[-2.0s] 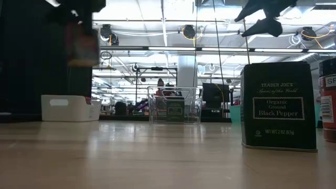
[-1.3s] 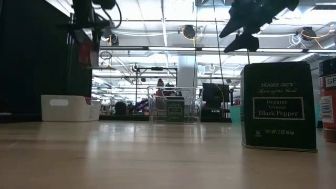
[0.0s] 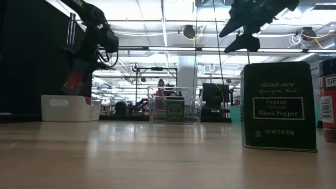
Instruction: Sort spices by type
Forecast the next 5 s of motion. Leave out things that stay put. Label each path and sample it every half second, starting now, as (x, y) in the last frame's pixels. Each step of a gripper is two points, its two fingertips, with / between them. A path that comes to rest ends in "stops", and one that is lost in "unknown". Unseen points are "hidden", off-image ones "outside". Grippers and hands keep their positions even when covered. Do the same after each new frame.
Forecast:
red spice tin: (75, 81) (78, 86) (78, 88) (77, 94) (76, 98) (77, 103) (78, 108) stops
robot's left gripper: (69, 75)/(80, 80) (72, 81)/(84, 84) (73, 84)/(85, 86) (71, 92)/(83, 94) (71, 93)/(84, 95) (71, 93)/(84, 95) (68, 91)/(84, 94) (82, 67)/(98, 67) (120, 35)/(135, 24) (122, 28)/(137, 16) (123, 24)/(135, 8)
robot's right gripper: (219, 37)/(224, 51) (219, 38)/(224, 51) (219, 38)/(224, 51) (219, 38)/(224, 51) (219, 38)/(224, 52) (219, 38)/(224, 52) (219, 38)/(224, 52) (219, 37)/(224, 51) (223, 18)/(225, 40) outside outside

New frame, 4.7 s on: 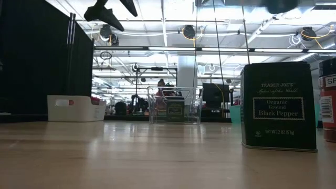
red spice jar with black lid: (331, 100) (331, 100) (331, 100) (333, 100) (329, 96) (295, 82) (243, 65) (200, 52) (191, 57) (184, 54) (183, 52)
robot's left gripper: (123, 27)/(136, 13) (124, 24)/(134, 8) (124, 24)/(134, 9) (124, 24)/(135, 9) (124, 24)/(135, 11) (141, 9)/outside (161, 6)/outside (174, 39)/(185, 31) (173, 51)/(183, 44) (172, 54)/(179, 49) (176, 58)/(181, 52)
robot's right gripper: outside/(262, 3) outside (334, 15)/outside (331, 73)/outside (334, 79)/outside (254, 37)/(268, 48) (206, 32)/(213, 41) (200, 43)/(204, 52) (191, 44)/(194, 53) (186, 43)/(190, 52) (185, 42)/(189, 51)

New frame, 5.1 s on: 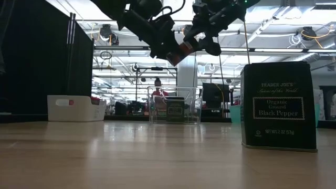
red spice jar with black lid: (182, 51) (181, 50) (190, 23) (191, 7) (190, 2) (190, 1) (192, 3) (201, 14) (207, 23) (204, 25) (196, 35)
robot's left gripper: (178, 58)/(184, 52) (178, 58)/(182, 54) (191, 35)/(194, 27) (195, 9)/outside (194, 6)/outside (194, 7)/outside (194, 9)/outside (190, 23)/(194, 8) (181, 10)/outside (184, 10)/outside (187, 24)/(196, 13)
robot's right gripper: (184, 41)/(188, 50) (183, 37)/(188, 50) (203, 9)/(205, 22) outside outside/(195, 2) outside outside outside/(192, 1) (202, 19)/(202, 22) (199, 20)/(199, 21) (189, 31)/(190, 33)

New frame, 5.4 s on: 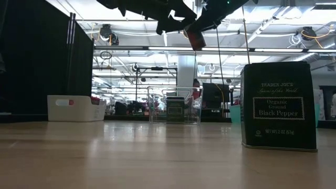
red spice jar with black lid: (194, 34) (194, 34) (192, 36) (190, 37) (179, 59) (166, 86) (169, 97) (171, 104) (173, 106) stops
robot's left gripper: (188, 24)/(196, 13) (189, 23)/(197, 12) (190, 22)/(195, 15) (187, 24)/(194, 17) (177, 37)/(184, 32) (164, 76)/(172, 72) (167, 88)/(175, 84) (168, 97)/(177, 93) (169, 97)/(178, 94) (170, 97)/(181, 94) (169, 97)/(181, 94)
robot's right gripper: (189, 31)/(190, 32) (189, 30)/(189, 32) (189, 30)/(189, 32) (188, 29)/(189, 32) (194, 34)/(198, 37) (200, 41)/(205, 45) (201, 42)/(206, 45) (201, 42)/(206, 46) stops

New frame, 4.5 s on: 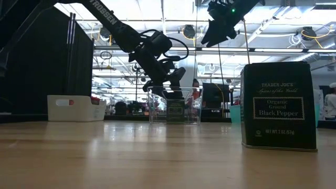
robot's left gripper: (170, 97)/(181, 94) (169, 97)/(181, 94) (170, 97)/(181, 94) (169, 87)/(180, 83) (168, 61)/(178, 55) (181, 34)/(190, 18) outside outside (246, 67)/(261, 38) (256, 75)/(274, 56) (260, 76)/(272, 63)
robot's right gripper: (202, 43)/(207, 46) (203, 44)/(207, 48) (203, 45)/(208, 49) (204, 45)/(209, 49) (204, 36)/(208, 42) (205, 7)/(205, 22) outside/(290, 2) outside outside outside outside

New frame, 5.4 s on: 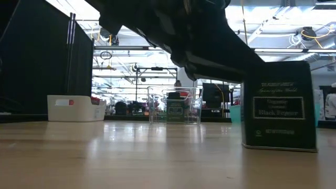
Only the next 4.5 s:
dark green black pepper tin: (278, 107) (246, 56) (201, 34) (171, 51) (160, 70) (157, 84) (162, 86) (168, 92) (170, 103) (168, 109)
robot's left gripper: (262, 73)/(269, 64) (243, 35)/(247, 24) (189, 4)/outside (163, 49)/(169, 47) (152, 64)/(159, 63) (156, 73)/(162, 72) (160, 72)/(163, 71) (167, 78)/(168, 76) (167, 90)/(168, 89) (166, 99)/(166, 99)
robot's right gripper: outside outside/(312, 8) (271, 11)/(274, 26) (233, 36)/(235, 43) (215, 47)/(218, 52) (211, 58)/(215, 62) (213, 59)/(218, 63) (214, 59)/(218, 63) (217, 60)/(221, 65) (218, 61)/(222, 65)

